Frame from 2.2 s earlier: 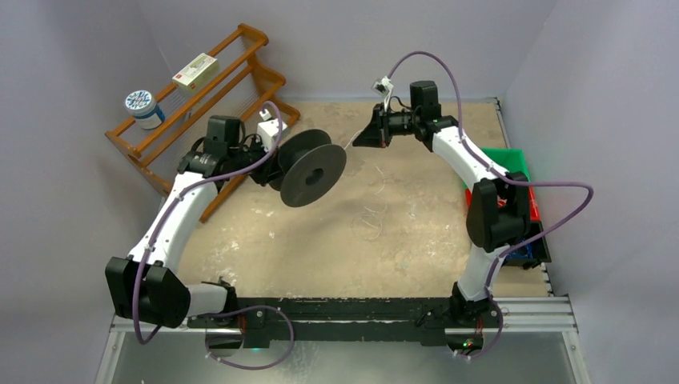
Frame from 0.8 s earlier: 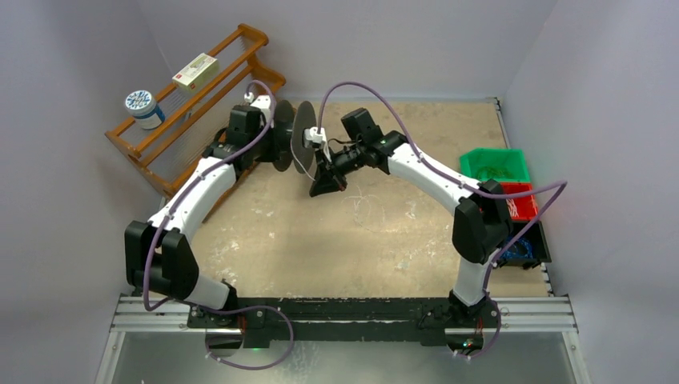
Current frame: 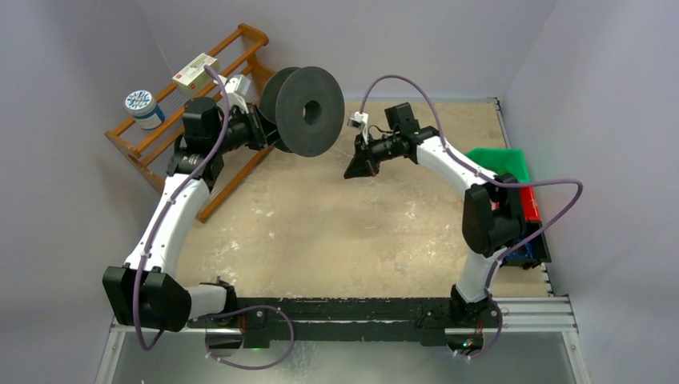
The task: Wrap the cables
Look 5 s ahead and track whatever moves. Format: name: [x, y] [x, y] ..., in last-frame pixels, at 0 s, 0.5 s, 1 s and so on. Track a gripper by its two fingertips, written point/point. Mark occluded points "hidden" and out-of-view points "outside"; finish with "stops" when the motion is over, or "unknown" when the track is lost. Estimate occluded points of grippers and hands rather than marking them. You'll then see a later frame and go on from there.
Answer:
dark grey spool: [302, 110] [304, 143] [304, 159] [297, 158] [291, 145] [284, 123] [288, 118] [304, 128] [307, 144] stops
thin white cable: [359, 178] [366, 172] [366, 152] [350, 158] [339, 166] [330, 170] [335, 168] [354, 158] [356, 148] stops
robot's left gripper: [287, 130]/[288, 130] [279, 151]/[279, 151] [280, 170]/[281, 171] [277, 164]/[278, 165] [277, 155]/[278, 156] [277, 136]/[278, 135] [269, 130]/[270, 130] [287, 142]/[288, 142] [283, 156]/[284, 157] stops
robot's right gripper: [343, 177]/[343, 177] [359, 155]/[359, 155] [358, 137]/[358, 137] [338, 144]/[338, 144] [322, 167]/[322, 167] [325, 187]/[325, 187] [330, 187]/[330, 187] [354, 158]/[354, 158] [355, 145]/[355, 145] [354, 138]/[354, 138] [342, 141]/[342, 141]

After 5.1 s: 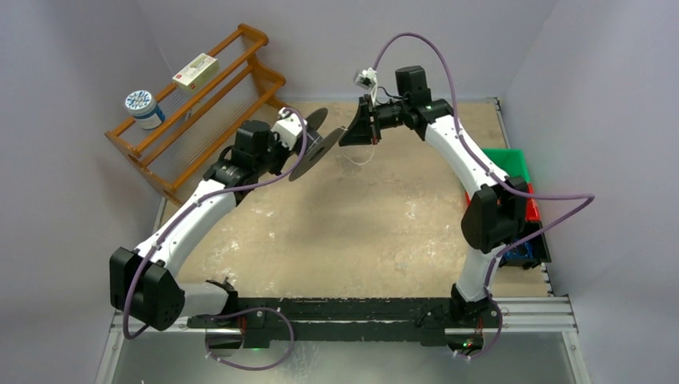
dark grey spool: [312, 145] [297, 139] [276, 122] [263, 103] [250, 108] [254, 117] [267, 127] [268, 110] [272, 89] [275, 72] [274, 69]
thin white cable: [354, 150] [334, 155] [320, 148] [324, 133] [323, 129] [321, 149] [326, 167] [309, 192] [305, 177] [300, 161] [320, 152]
robot's left gripper: [282, 153]/[283, 153] [274, 152]/[275, 153] [254, 143]/[255, 143] [260, 124]/[262, 124] [241, 130]/[242, 130] [243, 131]/[244, 131] [254, 143]/[256, 143] [261, 130]/[262, 130] [272, 106]/[273, 106] [269, 100]/[270, 100] [262, 93]/[263, 93]
robot's right gripper: [338, 143]/[338, 143] [326, 168]/[326, 168] [337, 205]/[337, 205] [345, 199]/[345, 199] [351, 191]/[351, 191] [336, 208]/[336, 208] [336, 191]/[336, 191] [329, 239]/[329, 239] [331, 241]/[331, 241] [335, 225]/[335, 225] [350, 213]/[350, 213]

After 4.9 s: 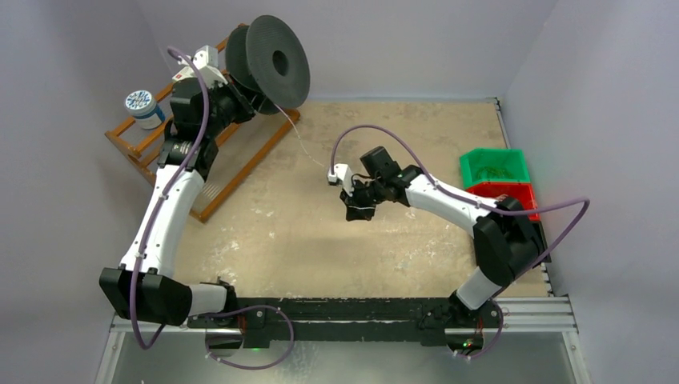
dark grey spool: [268, 65] [288, 84] [304, 129] [315, 157] [305, 152] [306, 137] [306, 121] [319, 126] [327, 140] [328, 149] [325, 161]
thin white cable: [311, 157] [346, 139] [372, 120] [368, 113] [327, 145] [313, 171] [316, 169] [337, 172] [350, 172] [357, 161] [364, 146]
robot's left gripper: [264, 94]/[265, 93] [278, 109]/[279, 109] [282, 145]/[283, 145] [291, 172]/[292, 173] [287, 166]/[288, 167] [294, 152]/[295, 152] [295, 136]/[296, 136] [305, 147]/[305, 147] [310, 157]/[311, 157] [312, 161]/[312, 161] [304, 169]/[305, 170]
robot's right gripper: [347, 218]/[347, 218] [380, 179]/[380, 179] [389, 137]/[389, 137] [381, 120]/[381, 120] [331, 155]/[331, 155] [318, 203]/[318, 203] [324, 212]/[324, 212] [349, 183]/[349, 183] [368, 164]/[368, 164] [381, 159]/[381, 159] [371, 153]/[371, 153]

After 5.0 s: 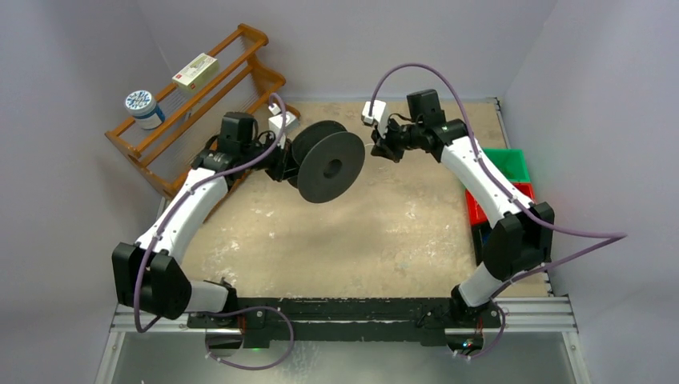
dark grey spool: [326, 161] [320, 164] [326, 155] [319, 157] [320, 156] [314, 141] [308, 127] [313, 128] [318, 126] [320, 121] [320, 117]
thin white cable: [365, 145] [353, 150] [346, 146] [326, 153] [317, 150] [303, 114] hidden hidden hidden hidden hidden
robot's left gripper: [304, 170]/[305, 171] [296, 166]/[297, 167] [298, 162]/[299, 163] [298, 162]/[299, 163] [303, 169]/[304, 169] [307, 166]/[308, 166] [298, 149]/[299, 149] [307, 151]/[307, 150] [311, 149]/[312, 148] [313, 144]/[314, 144] [314, 141]/[315, 141]
robot's right gripper: [371, 153]/[371, 153] [366, 165]/[366, 165] [353, 161]/[353, 161] [327, 166]/[327, 166] [314, 184]/[314, 184] [314, 191]/[314, 191] [318, 210]/[318, 210] [357, 170]/[357, 170] [361, 196]/[361, 184] [347, 205]/[343, 186] [343, 202]/[338, 185]

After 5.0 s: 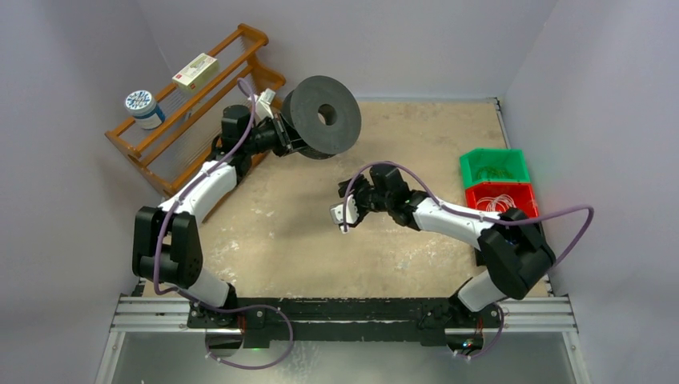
dark grey spool: [320, 117] [321, 117] [321, 116] [321, 116] [327, 126] [340, 158] [341, 163] [336, 161] [338, 159] [341, 153] [346, 158]
robot's left gripper: [314, 141]/[315, 141] [314, 141]/[315, 141] [314, 140]/[315, 140] [314, 140]/[315, 140] [317, 147]/[317, 147] [323, 173]/[323, 173] [320, 174]/[320, 175] [316, 170]/[317, 171] [321, 172]/[322, 172] [329, 168]/[330, 168] [337, 180]/[337, 180]
robot's right gripper: [344, 203]/[338, 185] [335, 186]/[331, 169] [331, 182]/[328, 170] [328, 176]/[328, 176] [363, 165]/[363, 165] [375, 142]/[375, 142] [370, 133]/[370, 133] [337, 152]/[337, 152] [323, 172]/[323, 172] [330, 182]/[330, 182] [339, 187]/[339, 187]

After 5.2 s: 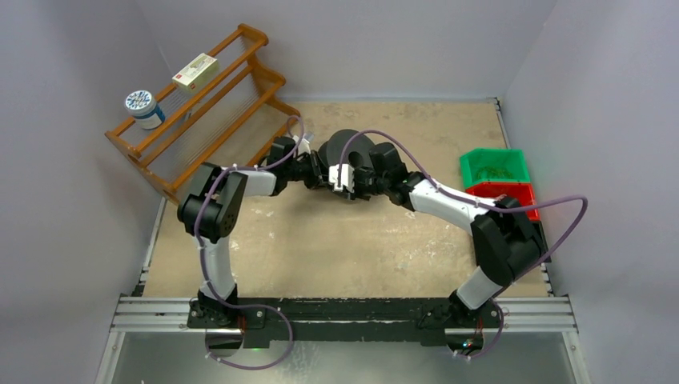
dark grey spool: [348, 160] [363, 170] [372, 173] stops
robot's left gripper: [340, 182]/[341, 181] [339, 193]/[344, 188] [325, 197]/[334, 193] [299, 186]/[313, 190] [278, 194]/[294, 207] [274, 200]/[289, 215] stops
robot's right gripper: [340, 189]/[340, 189] [351, 200]/[351, 199] [357, 208]/[356, 193] [368, 211]/[368, 182] [421, 200]/[435, 178] [429, 204]/[439, 188] [434, 190]/[437, 186] [422, 190]/[422, 190] [426, 191]/[431, 177] [429, 190]/[433, 180] [424, 192]/[424, 192]

